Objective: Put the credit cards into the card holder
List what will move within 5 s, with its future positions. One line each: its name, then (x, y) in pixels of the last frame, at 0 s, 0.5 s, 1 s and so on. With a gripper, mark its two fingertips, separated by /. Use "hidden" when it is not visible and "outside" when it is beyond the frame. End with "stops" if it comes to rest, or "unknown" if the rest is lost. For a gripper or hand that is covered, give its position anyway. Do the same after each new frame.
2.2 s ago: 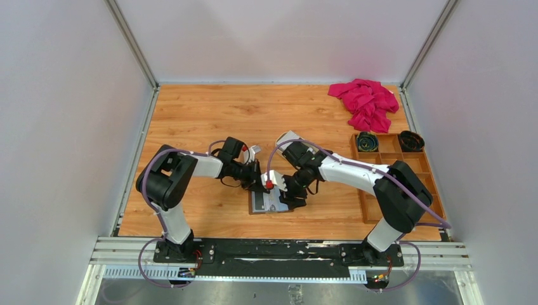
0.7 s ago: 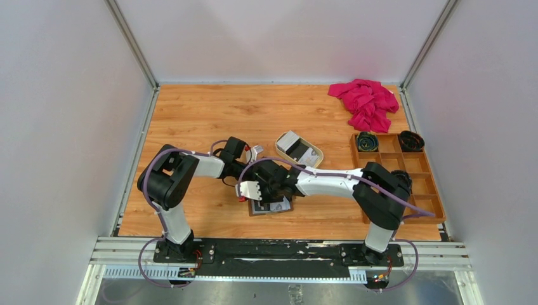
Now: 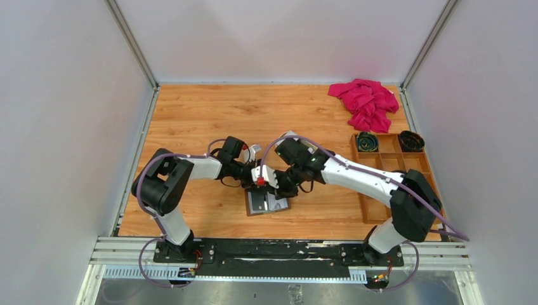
robot's left gripper: (266, 192)/(272, 190) (260, 187)/(269, 185) (253, 174)/(265, 176) (245, 176)/(259, 176) (255, 191)/(262, 190) (259, 196)/(265, 195) stops
robot's right gripper: (276, 199)/(276, 196) (288, 194)/(287, 190) (299, 197)/(296, 180) (289, 199)/(290, 189) (276, 197)/(281, 195) (275, 199)/(282, 197) (275, 199)/(282, 198) (274, 198)/(281, 197) (275, 200)/(282, 200) (275, 201)/(281, 201) (275, 198)/(282, 196)

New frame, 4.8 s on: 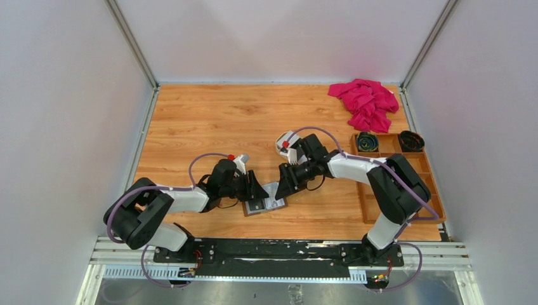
brown card holder with clear sleeves: (265, 198) (265, 198) (265, 198) (265, 198) (264, 198) (263, 199) (263, 199) (261, 198) (257, 195) (253, 193) (253, 193)
robot's left gripper: (263, 196)/(269, 195) (263, 196)/(269, 195) (264, 196)/(269, 195) (264, 196)/(269, 195) (264, 196)/(270, 195) (262, 195)/(274, 193) (264, 195)/(272, 193) (263, 194)/(268, 193) (257, 194)/(262, 192) (255, 190)/(258, 189) (246, 192)/(250, 190)
robot's right gripper: (275, 198)/(282, 196) (275, 200)/(281, 200) (274, 202)/(282, 202) (273, 202)/(281, 203) (273, 202)/(279, 204) (270, 199)/(274, 200) (265, 198)/(269, 199) (266, 196)/(270, 197) stops

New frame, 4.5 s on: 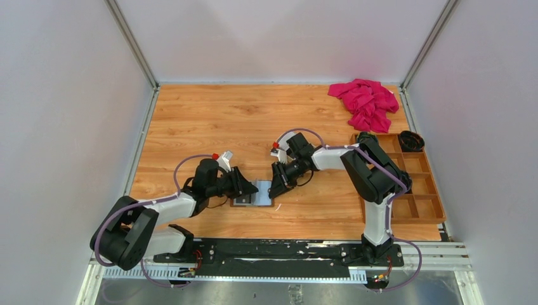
robot's left gripper: (255, 190)/(257, 189) (245, 192)/(249, 191) (229, 192)/(235, 191) (227, 177)/(238, 177) (224, 161)/(243, 163) (215, 152)/(238, 159) (210, 159)/(233, 165) stops
robot's right gripper: (269, 196)/(272, 196) (270, 196)/(272, 196) (270, 193)/(273, 193) (282, 187)/(282, 181) (301, 169)/(302, 159) (308, 149)/(311, 136) (305, 144)/(308, 133) (306, 144)/(309, 135) (304, 143)/(307, 136) (305, 149)/(300, 136) (295, 148)/(291, 140)

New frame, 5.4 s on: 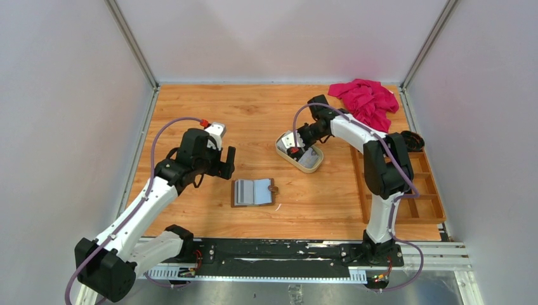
black credit card: (298, 150) (298, 150) (298, 150) (298, 150) (298, 150) (299, 150) (303, 152) (306, 157) stops
robot's left gripper: (211, 161)/(234, 168) (210, 161)/(233, 167) (210, 161)/(233, 167) (210, 161)/(233, 168) (211, 161)/(234, 168) (211, 161)/(234, 168) (221, 161)/(242, 170) (236, 158)/(253, 166) (227, 156)/(246, 167) stops
robot's right gripper: (293, 144)/(292, 141) (294, 143)/(292, 141) (294, 143)/(294, 143) (295, 144)/(295, 144) (298, 145)/(298, 145) (301, 145)/(301, 145) (303, 144)/(303, 144) (306, 152)/(305, 145) (305, 154)/(303, 141) (304, 159)/(302, 151) (303, 158)/(302, 156)

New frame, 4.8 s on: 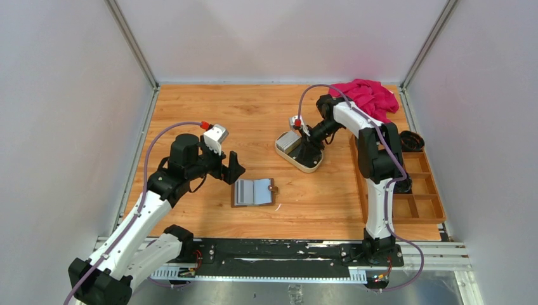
black credit card: (308, 157) (311, 153) (315, 148) (316, 149) (311, 164) (301, 177) (293, 181) (291, 180) (290, 183) (288, 187) (288, 190)
robot's left gripper: (226, 157)/(245, 169) (226, 158)/(245, 169) (226, 157)/(245, 169) (229, 159)/(248, 168) (247, 172)/(260, 177) (256, 180)/(267, 182) (264, 183)/(272, 184) (278, 186)/(285, 185) (293, 183)/(293, 183) (290, 188)/(290, 188) (290, 194)/(290, 194)
robot's right gripper: (303, 159)/(302, 155) (303, 157)/(303, 157) (310, 146)/(310, 146) (310, 144)/(310, 144) (305, 160)/(305, 160) (297, 171)/(297, 171) (288, 175)/(288, 175) (287, 174)/(287, 174) (286, 174)/(286, 174) (288, 178)/(288, 174) (287, 185)/(287, 184)

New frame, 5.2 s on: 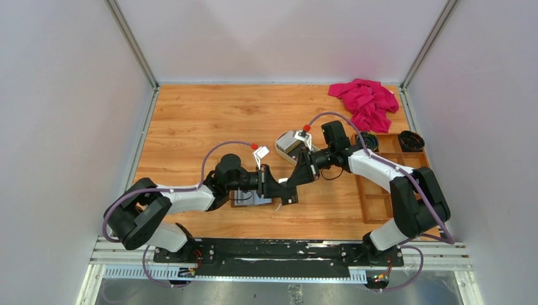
black credit card: (288, 191) (283, 189) (279, 187) (264, 185) (259, 183) (261, 184) (261, 185) (260, 187) (259, 190) stops
robot's left gripper: (289, 194)/(289, 194) (279, 191)/(281, 193) (242, 183)/(258, 188) (227, 182)/(247, 185) (224, 186)/(243, 187) (226, 192)/(241, 192) (229, 194)/(239, 194) stops
robot's right gripper: (287, 185)/(287, 184) (286, 186)/(286, 186) (284, 183)/(284, 183) (264, 180)/(264, 180) (259, 176)/(259, 176) (261, 179)/(261, 179) (261, 179)/(261, 179) (262, 182)/(262, 182) (261, 185)/(261, 185) (258, 186)/(258, 186) (257, 188)/(257, 188)

